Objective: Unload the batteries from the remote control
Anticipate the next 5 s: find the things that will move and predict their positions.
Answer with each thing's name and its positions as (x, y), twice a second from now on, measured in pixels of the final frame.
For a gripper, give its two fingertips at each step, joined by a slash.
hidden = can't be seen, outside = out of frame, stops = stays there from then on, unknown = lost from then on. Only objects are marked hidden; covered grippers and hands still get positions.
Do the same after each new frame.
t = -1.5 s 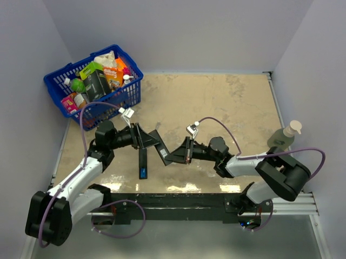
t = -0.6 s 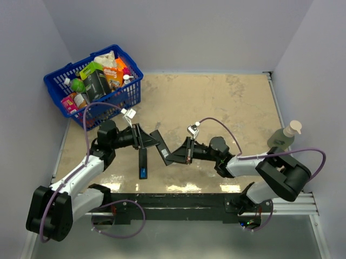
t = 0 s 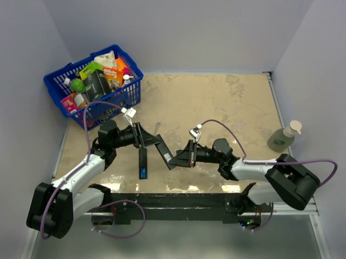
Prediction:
robot's left gripper: (157, 140)/(160, 140) (157, 143)/(160, 144) (158, 144)/(161, 144) (161, 145)/(162, 145) (162, 145)/(162, 144) (162, 145)/(163, 145) (162, 145)/(163, 145) (160, 143)/(162, 143) (157, 141)/(159, 140) stops

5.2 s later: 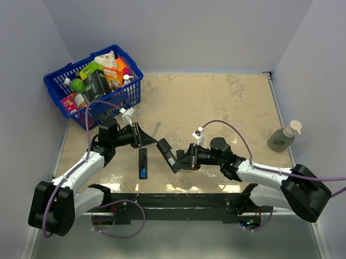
black remote with white label: (169, 156) (169, 156) (174, 156) (181, 152) (192, 150) (197, 155) stops
black battery cover: (164, 145) (164, 146) (152, 156) stops
robot's left gripper: (155, 140)/(156, 140) (153, 142)/(156, 141) (150, 145)/(155, 144) (142, 145)/(149, 142) (134, 147)/(147, 144) (134, 150)/(146, 146) (133, 152)/(145, 147) (135, 156)/(145, 150) (136, 158)/(146, 152) (134, 149)/(144, 144) (131, 145)/(142, 142)
robot's right gripper: (173, 166)/(174, 166) (174, 165)/(175, 166) (177, 165)/(179, 165) (182, 160)/(184, 160) (192, 159)/(194, 159) (196, 165)/(201, 166) (192, 157)/(200, 159) (154, 167)/(161, 165) (155, 161)/(163, 159) (162, 128)/(169, 130) (156, 125)/(164, 127)

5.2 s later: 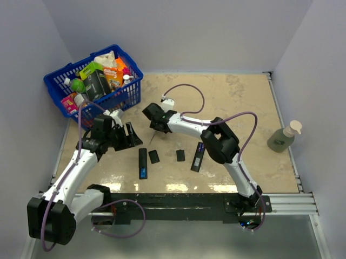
thin clear-handled screwdriver: (154, 134) (156, 133) (155, 129) (155, 135) (155, 137) (154, 139) (152, 143) (153, 143) (159, 142) (154, 151) (144, 167)
robot's left gripper: (131, 145)/(142, 142) (133, 142)/(143, 139) (144, 136)/(152, 137) (151, 136)/(157, 136) (157, 136)/(157, 136) (156, 140)/(156, 140) (156, 141)/(156, 142) (157, 142)/(157, 142) (152, 137)/(159, 141) (131, 136)/(142, 132) (126, 153)/(137, 146)
robot's right gripper: (156, 124)/(163, 126) (160, 125)/(161, 125) (155, 117)/(156, 117) (154, 123)/(154, 123) (155, 125)/(156, 125) (155, 125)/(166, 125) (155, 132)/(165, 130) (154, 129)/(157, 129) (160, 129)/(162, 129) (157, 140)/(158, 140) (143, 160)/(144, 159)

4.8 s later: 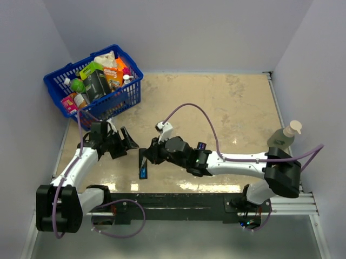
thin clear-handled screwdriver: (144, 162) (144, 177) (148, 166) (151, 165) (154, 164) (150, 162) (149, 161) (148, 163) (148, 163) (148, 163) hidden
robot's left gripper: (127, 153)/(138, 146) (125, 154)/(136, 146) (123, 158)/(134, 150) (126, 162)/(135, 153) (128, 160)/(134, 154) (132, 159)/(132, 159) (134, 163)/(134, 163) (136, 166)/(136, 166) (137, 167)/(137, 167) stops
robot's right gripper: (143, 153)/(145, 152) (142, 169)/(143, 168) (147, 163)/(148, 162) (149, 161)/(150, 160) (152, 158)/(154, 157) (147, 156)/(149, 155) (144, 155)/(145, 154) (143, 157)/(144, 156) (142, 158)/(143, 157) (145, 159)/(146, 158) (139, 161)/(140, 160)

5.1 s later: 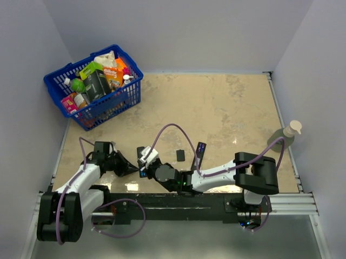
thin clear-handled screwdriver: hidden (147, 166) (152, 162) (153, 162) (154, 161) (148, 162) hidden (151, 162) (151, 163) (150, 162) (148, 163)
blue battery: (142, 171) (142, 171) (142, 171) (142, 171) (142, 171) (143, 171) (143, 171) (143, 170) (136, 165) (132, 163) (132, 162)
robot's left gripper: (137, 169)/(137, 169) (137, 170)/(137, 170) (137, 170)/(137, 170) (137, 170)/(137, 170) (138, 170)/(138, 170) (138, 170)/(138, 170) (139, 170)/(139, 170) (139, 170)/(139, 170) (140, 170)/(140, 170) (136, 166)/(136, 166) (130, 158)/(130, 158)
robot's right gripper: (139, 161)/(140, 160) (142, 163)/(144, 162) (151, 161)/(153, 160) (156, 159)/(157, 158) (157, 158)/(158, 157) (142, 160)/(144, 159) (140, 164)/(142, 163) (150, 160)/(151, 159) (152, 160)/(153, 159) (148, 159)/(149, 158) (147, 159)/(148, 158)

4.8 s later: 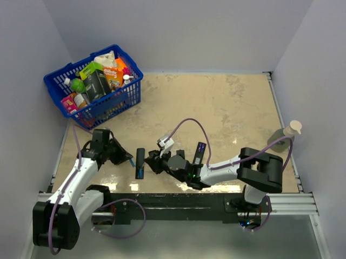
black battery cover: (154, 156) (154, 156) (154, 156) (154, 156) (154, 156) (154, 156) (154, 156) (154, 156) (156, 155) (160, 153) (163, 152)
slim black remote with blue batteries: (140, 163) (140, 163) (141, 164) (142, 165) (144, 166) (147, 167) (149, 168) (151, 167) (155, 166) (158, 164) (159, 163)
thin clear-handled screwdriver: (147, 163) (149, 163) (152, 162) (156, 163) (161, 165) (165, 166) (169, 166) (170, 169) (171, 173) (171, 171) (172, 169)
robot's left gripper: (132, 156)/(132, 156) (132, 157)/(135, 155) (134, 157)/(139, 154) (136, 160)/(142, 157) (138, 165)/(145, 161) (142, 168)/(145, 167) (144, 174)/(145, 174) (146, 171)/(147, 171) (148, 167)/(148, 166) (151, 164)/(152, 163) (151, 161)/(154, 160)
robot's right gripper: (146, 159)/(147, 158) (148, 159)/(149, 159) (151, 159)/(152, 158) (155, 162)/(157, 161) (161, 163)/(163, 162) (166, 164)/(168, 164) (170, 165)/(172, 165) (171, 169)/(173, 168) (171, 171)/(173, 170) (173, 168)/(174, 167) (173, 164)/(174, 162)

